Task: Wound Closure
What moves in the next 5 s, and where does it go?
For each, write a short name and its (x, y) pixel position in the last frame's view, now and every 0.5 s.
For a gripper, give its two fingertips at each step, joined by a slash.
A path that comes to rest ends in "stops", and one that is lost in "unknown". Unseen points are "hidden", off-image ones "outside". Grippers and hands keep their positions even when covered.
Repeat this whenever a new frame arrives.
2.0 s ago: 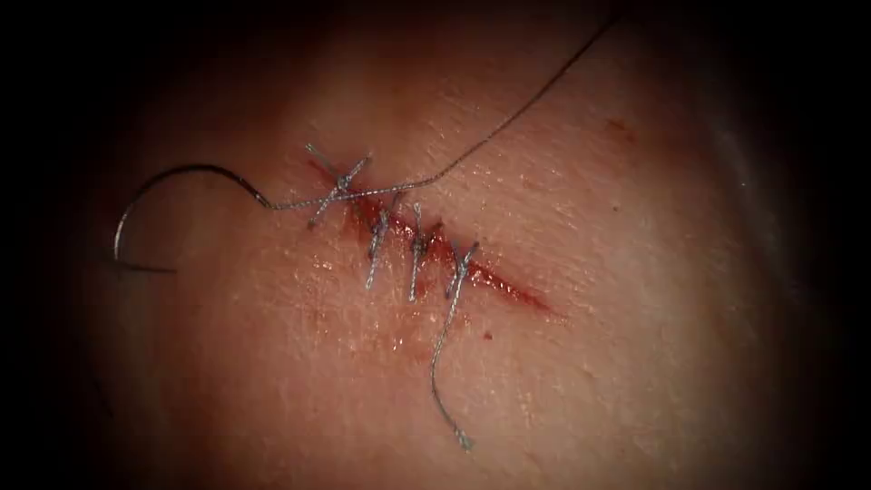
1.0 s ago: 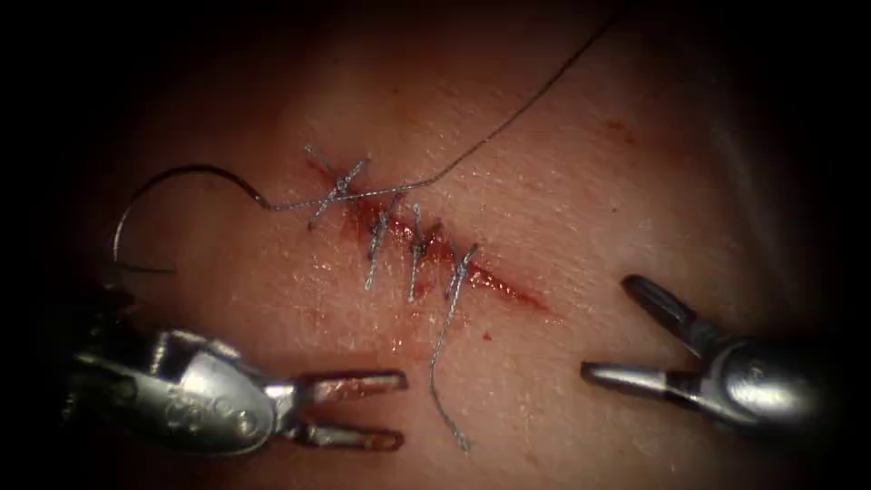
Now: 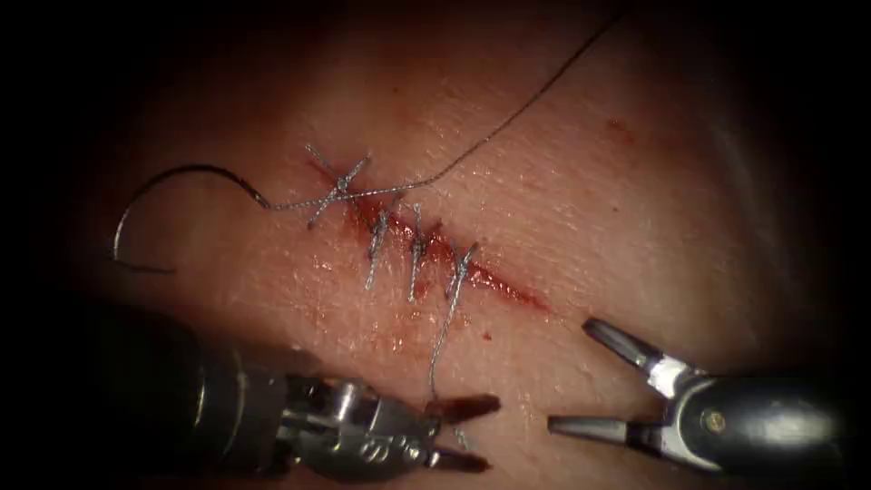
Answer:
frayed suture tail: (442, 392) (409, 370) (412, 350) (412, 347) (412, 347) (392, 349) (357, 353) (323, 356) (138, 379) (98, 373) hidden
left gripper: (498, 403)/(490, 465) (467, 372)/(466, 393) (459, 342)/(459, 357) (460, 335)/(459, 353) (462, 338)/(461, 354) (445, 344)/(444, 359) (416, 351)/(415, 367) (387, 359)/(386, 375) outside outside (180, 275)/(212, 454)
right gripper: (585, 325)/(548, 425) (565, 305)/(536, 401) (474, 274)/(453, 365) (406, 247)/(388, 335) (378, 234)/(360, 317) (373, 229)/(353, 310) (381, 230)/(362, 311) (390, 231)/(370, 313) (435, 262)/(412, 346) (442, 273)/(419, 356) (451, 278)/(425, 362)

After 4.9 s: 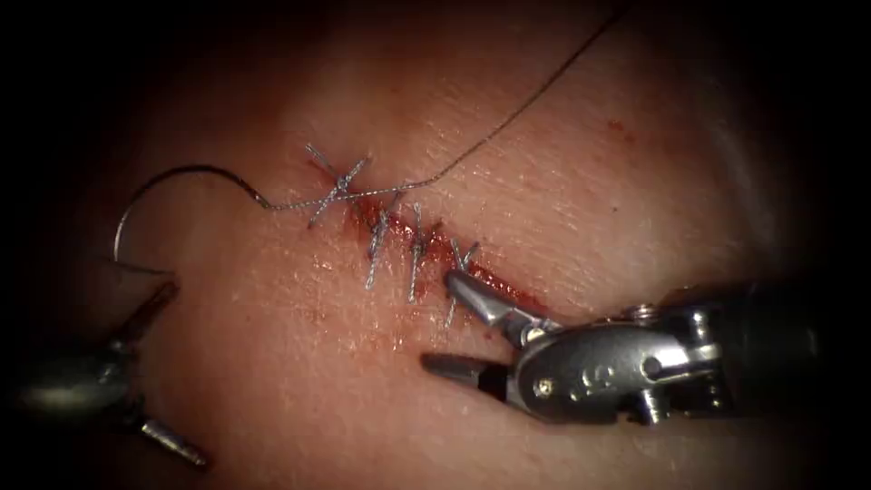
curved suture needle: (181, 200) (181, 200) (181, 200) (181, 200) (183, 208) (196, 197) (212, 181) (227, 165) (358, 218) (421, 250) (434, 265)
long suture thread: (460, 150) (460, 150) (460, 150) (460, 150) (460, 150) (475, 144) (493, 137) (512, 129) (599, 163) (634, 201) (642, 268)
short suture scrap: (135, 265) (135, 265) (135, 265) (135, 265) (135, 265) (155, 252) (179, 236) (204, 219) stops
left gripper: (174, 286)/(205, 463) (205, 233)/(240, 418) (159, 148)/(211, 250) (166, 128)/(205, 245) (159, 155)/(184, 235) (185, 156)/(200, 210) (220, 148)/(227, 184) (255, 140)/(255, 158) (393, 193)/(393, 212) (452, 226)/(455, 245) (466, 231)/(468, 251)
right gripper: (448, 278)/(422, 361) (464, 280)/(438, 366) (502, 326)/(486, 374) (532, 337)/(508, 418) (528, 348)/(502, 437) (533, 345)/(503, 435) (543, 337)/(507, 430) (553, 329)/(512, 425) (599, 255)/(531, 355) (570, 161)/(494, 255) (521, 173)/(471, 235)

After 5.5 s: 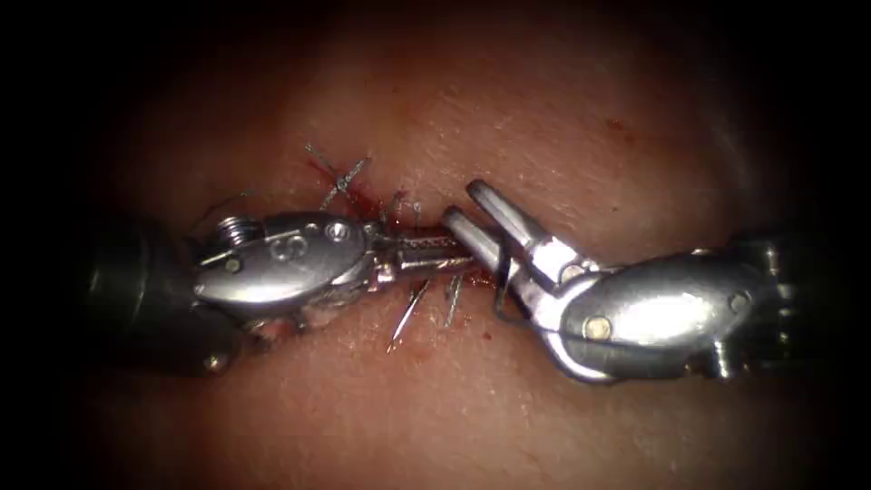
curved suture needle: (448, 279) (539, 251) (606, 228) (581, 227) (557, 225) (533, 233) (519, 259) (520, 268) (538, 253) (546, 240) (541, 238)
long suture thread: (651, 335) (695, 296) (725, 260) (694, 234) (662, 208) (633, 199) (620, 215) (632, 224) (669, 225) (681, 222) (683, 221)
left gripper: (480, 237)/(482, 257) (468, 221)/(491, 306) (462, 216)/(499, 347) (477, 256)/(505, 352) (492, 296)/(511, 356) (500, 319)/(514, 358) (496, 315)/(509, 356) (494, 313)/(507, 355) (494, 313)/(506, 355) (492, 313)/(504, 354) (489, 311)/(499, 352)
right gripper: (472, 185)/(448, 215) (559, 167)/(538, 193) (623, 151)/(604, 174) (593, 146)/(576, 169) (564, 141)/(548, 163) (537, 147)/(523, 167) (522, 174)/(510, 194) (518, 193)/(504, 213) (534, 187)/(520, 209) (544, 176)/(530, 199) (548, 164)/(532, 186)

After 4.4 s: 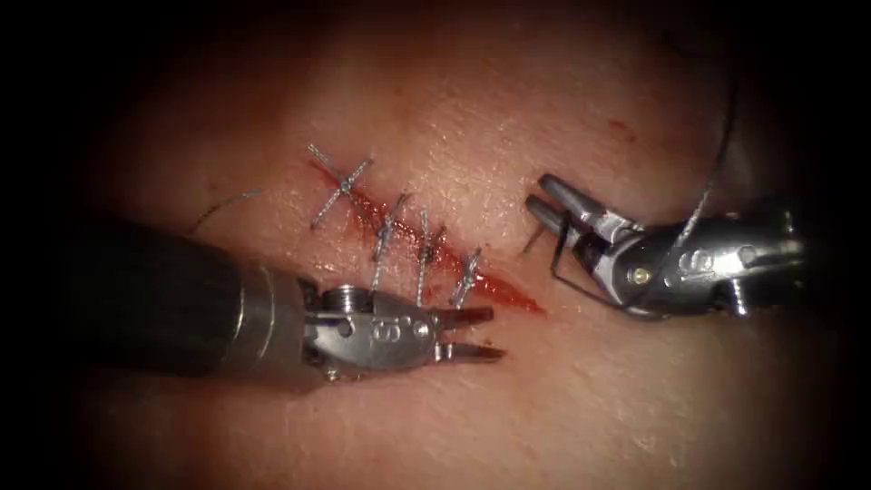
curved suture needle: (547, 241) (542, 238) (537, 236) (528, 238) (517, 245) (493, 276) (497, 290) (514, 281) (522, 274) (511, 312) (492, 380)
long suture thread: (680, 222) (682, 221) (685, 213) (690, 191) (660, 140) (627, 134) (619, 133) (632, 127) (647, 130) (605, 136) (532, 146)
left gripper: (493, 313)/(505, 354) (489, 311)/(500, 352) (487, 310)/(497, 352) (486, 312)/(497, 354) (480, 312)/(491, 354) (474, 313)/(485, 356) (475, 311)/(485, 359) (490, 308)/(490, 373) (511, 305)/(497, 394) (518, 350)/(505, 416) (511, 431)/(508, 447)
right gripper: (543, 178)/(529, 201) (547, 166)/(532, 189) (550, 157)/(534, 179) (547, 154)/(532, 174) (518, 174)/(508, 193) (484, 219)/(478, 236) (494, 239)/(483, 280) (523, 238)/(509, 296) (543, 243)/(532, 302) (552, 249)/(542, 309) (557, 259)/(546, 319)

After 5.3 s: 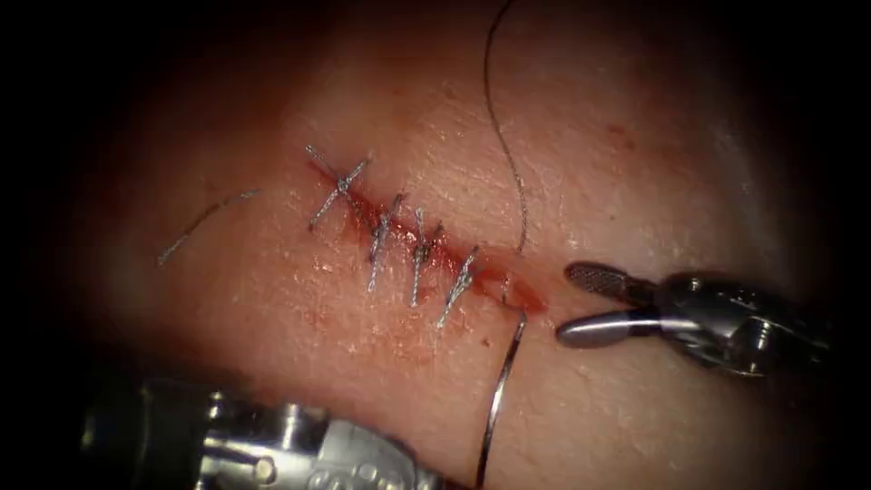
curved suture needle: (495, 419) (520, 191) (524, 265) (531, 291) (529, 296) (537, 302) (559, 294) (588, 262) (583, 253) (572, 230) (546, 213)
long suture thread: (508, 155) (554, 125) (555, 171) (558, 174) (557, 178) (559, 178) (564, 174) (576, 163) (578, 162) (580, 159) (567, 151)
left gripper: (498, 488)/(493, 488) (558, 282)/(551, 314) (547, 363)/(540, 392) (550, 390)/(544, 416) (550, 398)/(543, 425) (545, 361)/(529, 448) (526, 314)/(505, 433) (499, 294)/(496, 317) (503, 266)/(500, 278) (497, 277)/(494, 288) (484, 288)/(480, 300)
right gripper: (565, 271)/(557, 333) (618, 283)/(611, 359) (608, 225)/(603, 275) (534, 257)/(529, 300) (522, 251)/(513, 293) (521, 251)/(515, 281) (537, 237)/(534, 253) (578, 196)/(573, 210) (581, 184)/(575, 198) (582, 159)/(574, 173) (564, 137)/(553, 151)

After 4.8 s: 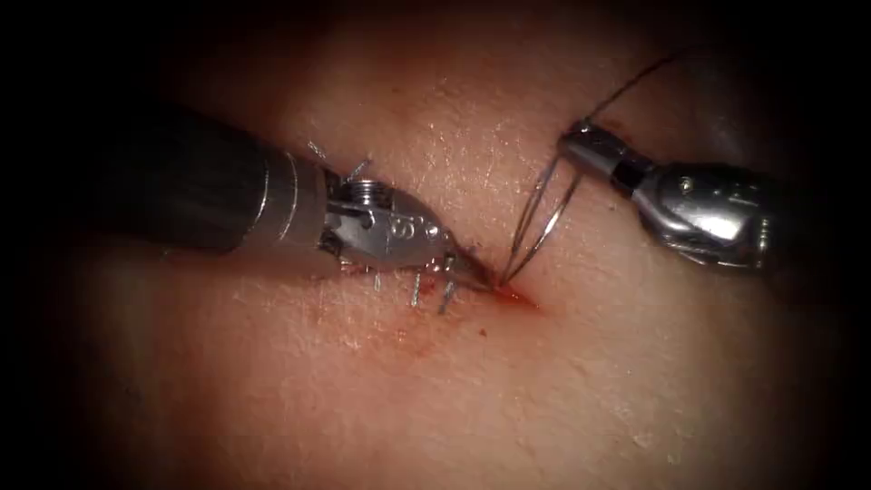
curved suture needle: (554, 204) (535, 227) (527, 238) (536, 245) (545, 241) (546, 244) (530, 256) (513, 267) (521, 263) (514, 270) (504, 279)
long suture thread: (572, 152) (559, 150) (559, 159) (569, 161) (581, 164) (579, 168) (570, 170) (561, 173) (564, 171) (559, 169) (553, 168)
left gripper: (494, 279)/(491, 289) (470, 301)/(464, 317) (482, 335)/(478, 362) (484, 314)/(479, 345) (498, 281)/(494, 292) (488, 299)/(485, 310) (473, 315)/(469, 326) (457, 332)/(453, 343) (452, 347)/(448, 357) (441, 359)/(437, 369) (430, 369)/(426, 380)
right gripper: (573, 129)/(562, 143) (551, 148)/(539, 162) (546, 162)/(531, 177) (557, 168)/(541, 185) (574, 164)/(557, 180) (573, 170)/(557, 186) (551, 182)/(535, 199) (529, 193)/(514, 211) (536, 185)/(523, 204) (523, 196)/(511, 215) (505, 211)/(492, 230)

